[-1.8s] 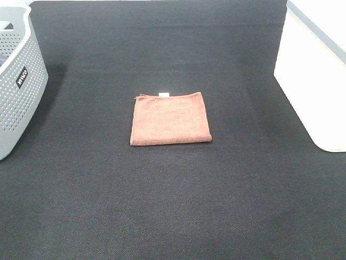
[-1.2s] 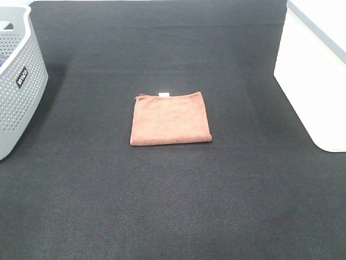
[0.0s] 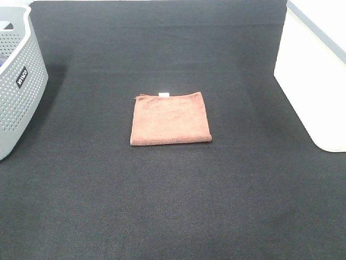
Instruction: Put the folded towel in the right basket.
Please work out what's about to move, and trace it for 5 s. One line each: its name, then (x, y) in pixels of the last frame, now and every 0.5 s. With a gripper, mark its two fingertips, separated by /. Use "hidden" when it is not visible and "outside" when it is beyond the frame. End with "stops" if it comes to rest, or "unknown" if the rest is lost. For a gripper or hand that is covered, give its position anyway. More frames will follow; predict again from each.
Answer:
black robot gripper: outside outside outside outside outside outside outside (247, 32)/(287, 27) (218, 60)/(254, 58) (195, 91)/(226, 94) (188, 108)/(216, 112)

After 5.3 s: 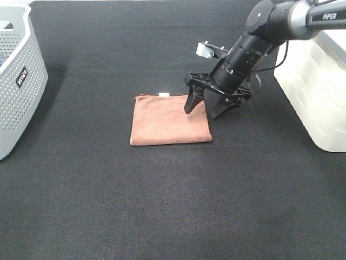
folded orange towel: (170, 119) (170, 119) (171, 117) (183, 104) (229, 63) (269, 20) (301, 9) (331, 12) hidden hidden hidden
black robot gripper: (187, 114)/(213, 118) (189, 116)/(204, 118) (192, 112)/(196, 110) (199, 89)/(203, 88) (215, 55)/(218, 54) outside outside outside outside outside outside

